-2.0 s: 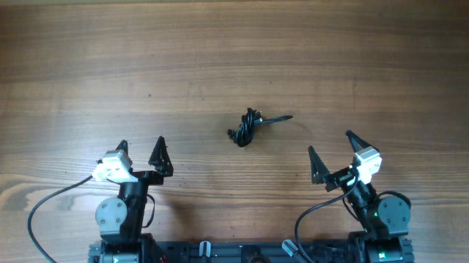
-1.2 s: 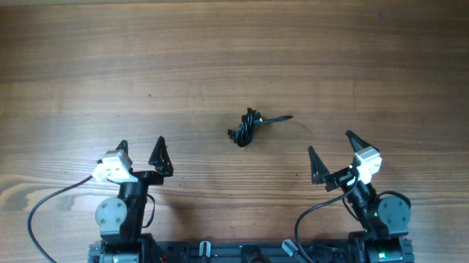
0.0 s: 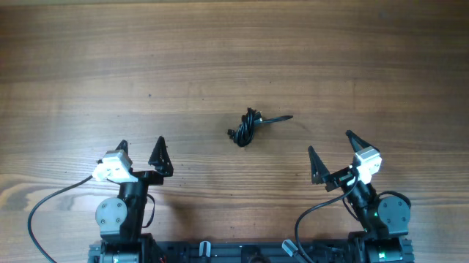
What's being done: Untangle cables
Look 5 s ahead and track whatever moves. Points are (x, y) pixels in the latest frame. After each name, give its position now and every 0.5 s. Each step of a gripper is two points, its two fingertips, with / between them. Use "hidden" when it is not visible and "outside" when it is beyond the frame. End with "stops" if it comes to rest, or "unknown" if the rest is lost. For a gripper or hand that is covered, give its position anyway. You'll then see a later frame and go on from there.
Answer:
robot's left gripper: (126, 141)/(160, 137) (126, 141)/(160, 137) (126, 141)/(160, 137) (126, 141)/(160, 137) (126, 141)/(160, 137) (126, 141)/(160, 137) (126, 141)/(160, 138) (121, 134)/(156, 128) (122, 115)/(159, 109) (137, 96)/(171, 87) (210, 103)/(242, 101)
robot's right gripper: (310, 148)/(345, 132) (310, 148)/(345, 132) (310, 148)/(345, 132) (310, 148)/(345, 132) (310, 148)/(345, 132) (310, 148)/(346, 131) (311, 147)/(347, 130) (313, 146)/(350, 128) (314, 128)/(352, 109) (302, 94)/(335, 77) (294, 64)/(323, 57)

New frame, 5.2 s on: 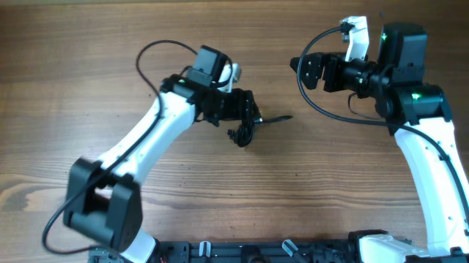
black cable bundle: (249, 126) (249, 126) (246, 121) (242, 113) (234, 100) (224, 90) (214, 102) (215, 106) (215, 107) (213, 105) (213, 98)
robot's left gripper: (233, 112)/(257, 111) (240, 112)/(259, 109) (249, 118)/(260, 117) (246, 108)/(247, 108) (212, 73)/(212, 71) (214, 90)/(214, 88) (206, 104)/(205, 102) (206, 104)/(206, 103) (205, 104)/(206, 103) (203, 102)/(203, 101) (204, 90)/(205, 88)
robot's right gripper: (292, 63)/(320, 60) (292, 63)/(320, 61) (292, 63)/(320, 61) (292, 62)/(320, 62) (281, 60)/(307, 60) (252, 78)/(269, 75) (232, 100)/(243, 92) (225, 111)/(233, 103) (221, 117)/(226, 111) (220, 110)/(221, 109) (225, 92)/(240, 86)

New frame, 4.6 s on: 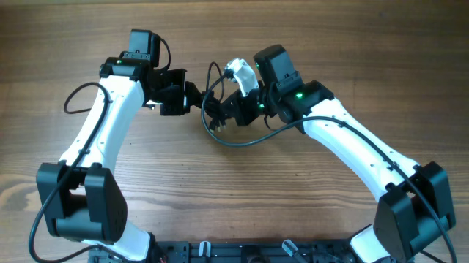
black cable bundle: (213, 104) (213, 96) (215, 93) (226, 91) (237, 90) (240, 89) (233, 92) (236, 92) (225, 106) (213, 119) (206, 120)
robot's left gripper: (202, 102)/(202, 100) (204, 87)/(205, 86) (211, 82)/(212, 81) (220, 85)/(221, 84) (223, 84)/(224, 83) (221, 87)/(222, 86) (220, 85)/(221, 84) (221, 86)/(222, 85) (208, 109)/(208, 108) (202, 121)/(202, 121) (197, 130)/(197, 129)
robot's right gripper: (222, 107)/(222, 107) (224, 91)/(241, 85) (219, 85)/(236, 85) (233, 75)/(234, 76) (260, 60)/(260, 60) (268, 56)/(268, 56) (242, 74)/(242, 74) (230, 84)/(234, 84) (228, 81)/(252, 83) (226, 103)/(242, 98) (231, 121)/(239, 113)

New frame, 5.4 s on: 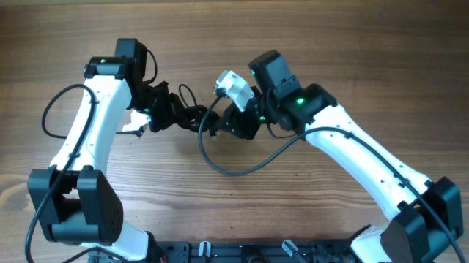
black cable bundle: (198, 118) (199, 118) (199, 118) (198, 114) (202, 114) (203, 115) (201, 115) (199, 111) (196, 106) (194, 101) (199, 95)
robot's left gripper: (189, 120)/(189, 119) (193, 121)/(193, 120) (193, 120)/(193, 119) (192, 118)/(192, 117) (193, 117)/(193, 117) (189, 120)/(189, 119) (189, 120)/(189, 119) (194, 112)/(194, 111) (194, 109)/(194, 109) (194, 107)/(194, 106) (196, 102)/(196, 101)
robot's right gripper: (217, 126)/(223, 115) (204, 133)/(208, 123) (210, 136)/(214, 127) (205, 127)/(211, 118) (214, 117)/(214, 117) (241, 87)/(241, 86) (218, 113)/(228, 105) (209, 114)/(210, 114) (204, 110)/(205, 110) (204, 104)/(204, 104) (202, 100)/(202, 100)

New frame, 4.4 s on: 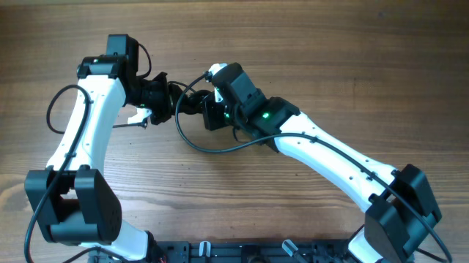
black cable bundle: (193, 102) (198, 96) (203, 90) (207, 84) (213, 83) (219, 83) (225, 81) (234, 76) (231, 79) (227, 76) (226, 70)
robot's left gripper: (194, 108)/(194, 108) (196, 102)/(196, 101) (186, 105)/(186, 104) (193, 83)/(194, 82) (212, 76)/(212, 76) (213, 76)/(213, 76) (212, 77)/(213, 77) (219, 74)/(219, 74) (218, 73)/(218, 72) (218, 66)/(218, 65) (212, 63)/(212, 62)
robot's right gripper: (204, 107)/(205, 107) (202, 99)/(202, 99) (234, 85)/(235, 85) (234, 88)/(235, 88) (225, 86)/(229, 84) (220, 76)/(233, 73) (222, 61)/(225, 61) (253, 45)/(253, 44) (229, 71)/(229, 71) (221, 74)/(231, 74) (241, 61)/(262, 64)

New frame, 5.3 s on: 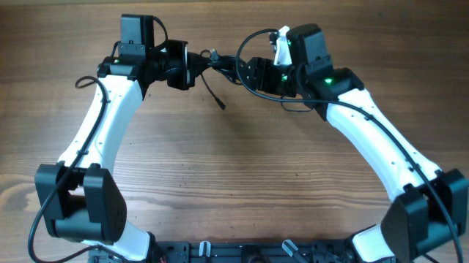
black cable bundle: (226, 69) (226, 66) (224, 62) (227, 59) (231, 63) (230, 92) (221, 102) (211, 108) (203, 111) (213, 115) (218, 114)
robot's left gripper: (211, 63)/(211, 62) (209, 62)/(209, 62) (208, 61)/(208, 61) (218, 64)/(218, 64) (215, 60)/(215, 59) (206, 76)/(206, 76) (212, 88)/(212, 87) (188, 90)/(188, 90) (187, 92)/(188, 91) (204, 95)/(205, 94) (201, 96)/(224, 90)
robot's right gripper: (238, 75)/(257, 79) (238, 80)/(254, 85) (235, 72)/(250, 77) (238, 70)/(244, 73) (245, 81)/(245, 81) (252, 112)/(252, 112) (277, 111)/(278, 111) (333, 105)/(333, 105) (330, 104)/(330, 104) (327, 106)/(327, 106) (325, 105)/(325, 105)

